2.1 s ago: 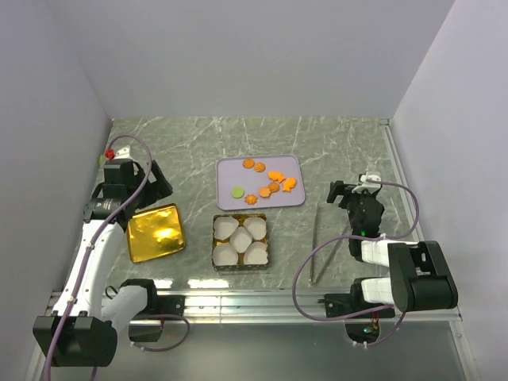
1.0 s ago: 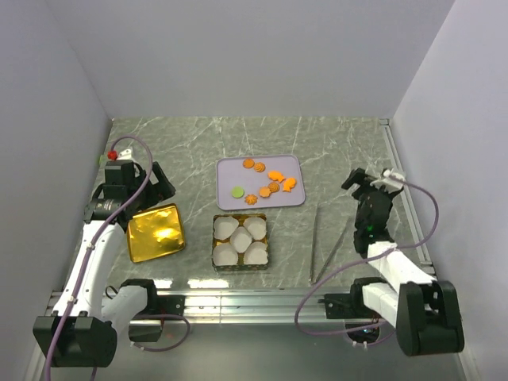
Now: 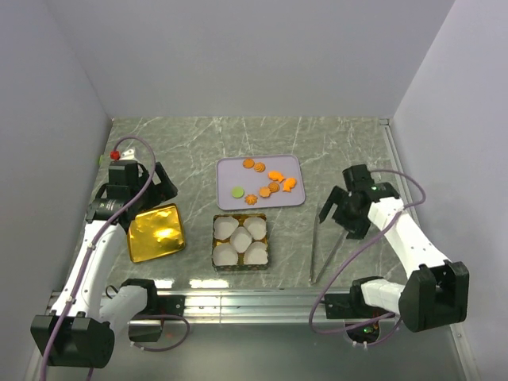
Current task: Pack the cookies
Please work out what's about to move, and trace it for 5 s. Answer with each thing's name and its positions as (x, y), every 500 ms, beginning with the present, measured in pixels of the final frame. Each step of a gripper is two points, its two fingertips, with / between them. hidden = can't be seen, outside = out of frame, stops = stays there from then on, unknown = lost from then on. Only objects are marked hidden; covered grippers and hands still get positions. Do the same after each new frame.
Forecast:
metal tongs: (324, 244) (324, 244) (324, 244) (324, 237) (315, 214) (296, 194) (272, 175) (257, 169) (254, 174) (269, 179) (291, 182)
robot's left gripper: (150, 201)/(176, 189) (148, 200)/(173, 188) (146, 199)/(171, 187) (145, 200)/(171, 187) (146, 200)/(172, 187) (170, 201)/(195, 192) (225, 196)/(248, 195) (232, 197)/(255, 196) (234, 192)/(257, 191) (196, 192)/(224, 189) (163, 204)/(192, 199)
robot's right gripper: (322, 222)/(346, 236) (313, 241)/(338, 253) (311, 244)/(335, 254) (316, 248)/(332, 255) (312, 214)/(330, 221) (286, 193)/(302, 200) (258, 176)/(272, 186) (244, 168)/(256, 180) (241, 177)/(254, 188) (263, 179)/(274, 188) (284, 188)/(296, 193)

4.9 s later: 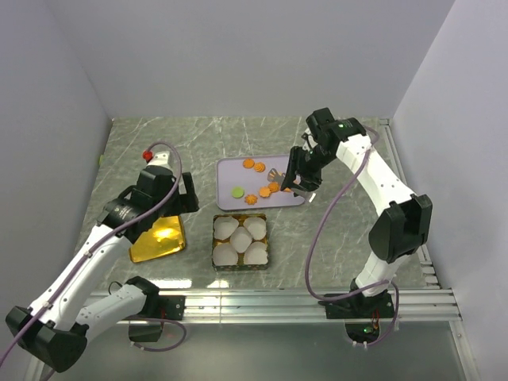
metal tongs: (291, 185) (292, 175) (286, 172) (282, 176) (277, 182) (275, 188) (276, 197) (274, 201) (276, 196) (280, 190) (282, 189)
robot's left gripper: (168, 204)/(197, 199) (150, 202)/(179, 193) (144, 201)/(173, 191) (143, 201)/(171, 190) stops
robot's right gripper: (282, 189)/(294, 195) (285, 179)/(297, 182) (279, 181)/(291, 182) (275, 185)/(290, 186) (271, 189)/(286, 189) (267, 193)/(282, 193) (269, 196)/(283, 196) (267, 208)/(279, 207) (266, 198)/(281, 198) (273, 185)/(289, 185) (271, 187)/(293, 188)

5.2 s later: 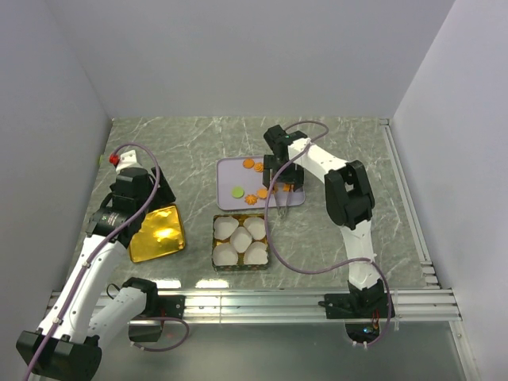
metal tongs: (283, 190) (279, 190) (284, 186) (287, 176) (278, 177) (272, 174) (274, 176) (277, 183) (275, 182) (271, 175) (270, 171)
robot's right gripper: (270, 190)/(293, 191) (272, 192)/(286, 193) (281, 190)/(293, 191) (284, 181)/(296, 182) (272, 182)/(284, 183) (267, 180)/(281, 180) (268, 184)/(283, 184) (271, 191)/(281, 191) (268, 182)/(276, 182) (267, 180)/(275, 181) (266, 178)/(284, 179)

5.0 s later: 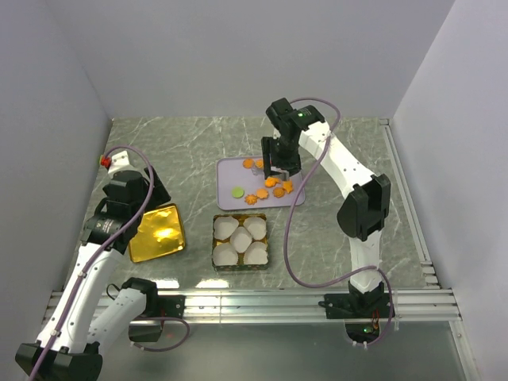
metal tongs: (270, 171) (273, 181) (271, 182) (272, 180) (272, 172) (267, 178) (247, 200) (237, 217) (237, 220) (234, 217) (233, 206)
orange fish cookie: (272, 182) (272, 182) (272, 182) (270, 182) (268, 174) (260, 179) (237, 201) (226, 218) (225, 223) (223, 227) (223, 227)
robot's left gripper: (137, 199)/(163, 188) (137, 199)/(163, 188) (137, 200)/(163, 188) (137, 200)/(163, 188) (137, 200)/(164, 188) (136, 200)/(164, 188) (131, 199)/(160, 186) stops
robot's right gripper: (266, 178)/(284, 179) (270, 187)/(288, 188) (267, 189)/(285, 190) (269, 188)/(282, 188) (268, 179)/(280, 179) (267, 182)/(279, 182) (244, 206)/(257, 205) (235, 225)/(247, 223) (236, 229)/(248, 227) (232, 230)/(249, 227) (229, 208)/(246, 206)

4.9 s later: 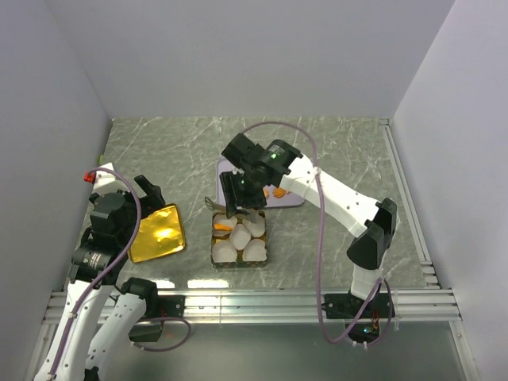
metal tongs: (231, 210) (237, 198) (240, 196) (242, 196) (243, 197) (243, 197) (242, 195) (247, 189) (256, 198) (266, 220) (264, 222)
round green cookie: hidden hidden hidden hidden hidden hidden (237, 195) (238, 187) (245, 195) (256, 218) (253, 219)
robot's right gripper: (229, 216)/(246, 213) (235, 202)/(252, 199) (239, 202)/(256, 199) (241, 203)/(257, 199) (240, 205)/(255, 202) (241, 205)/(253, 203) (240, 201)/(250, 199) (241, 191)/(251, 190) (258, 201)/(269, 200) (264, 228)/(275, 226) (261, 228)/(272, 225)

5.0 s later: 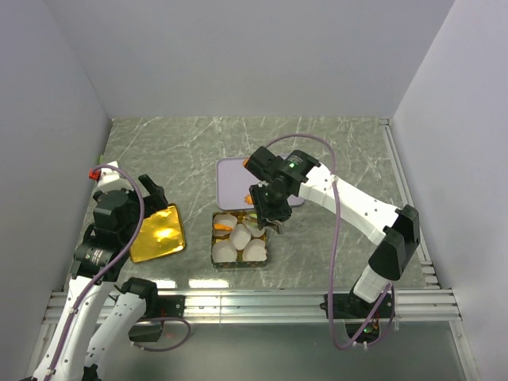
metal tongs: (264, 222) (262, 217) (253, 200) (262, 185) (264, 184) (263, 184) (264, 189) (267, 196) (268, 198) (269, 197) (267, 184)
robot's right gripper: (260, 228)/(272, 225) (260, 226)/(273, 224) (251, 208)/(265, 206) (258, 193)/(271, 192) (260, 192)/(273, 191) (261, 190)/(274, 189) (262, 200)/(276, 199) (264, 204)/(278, 203) (264, 206)/(278, 205) (266, 204)/(276, 204) (263, 191)/(273, 190)

